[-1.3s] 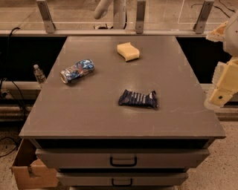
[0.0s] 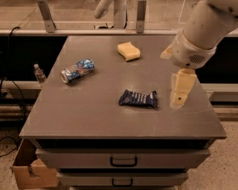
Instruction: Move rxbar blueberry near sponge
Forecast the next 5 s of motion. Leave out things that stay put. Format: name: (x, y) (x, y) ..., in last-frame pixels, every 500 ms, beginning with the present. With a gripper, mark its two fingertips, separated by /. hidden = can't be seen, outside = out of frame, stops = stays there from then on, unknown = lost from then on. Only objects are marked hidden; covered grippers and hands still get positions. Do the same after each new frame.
dark blue rxbar: (139, 99) (138, 99) (138, 99) (138, 99) (138, 99) (138, 99) (139, 99) (141, 81) (141, 75) (143, 69) (145, 63)
robot gripper with yellow fingers: (176, 107)/(161, 56) (166, 112)/(152, 69) (160, 117)/(145, 76) (154, 120)/(140, 81) (150, 119)/(136, 85) (146, 109)/(139, 92) (145, 105)/(140, 94) (147, 87)/(142, 76) (148, 82)/(142, 70) (149, 75)/(144, 64) (151, 69)/(145, 59)

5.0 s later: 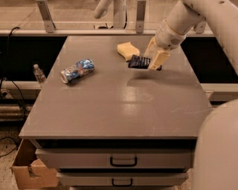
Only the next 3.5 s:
dark blue rxbar: (145, 63) (146, 55) (146, 48) (145, 49) (144, 54) (145, 54) stops
robot gripper with yellow fingers: (151, 69)/(145, 59) (152, 61)/(147, 51) (151, 55)/(147, 44) (150, 54)/(146, 43) (148, 54)/(144, 42) (152, 56)/(147, 32) (155, 58)/(150, 23) (157, 60)/(152, 17)

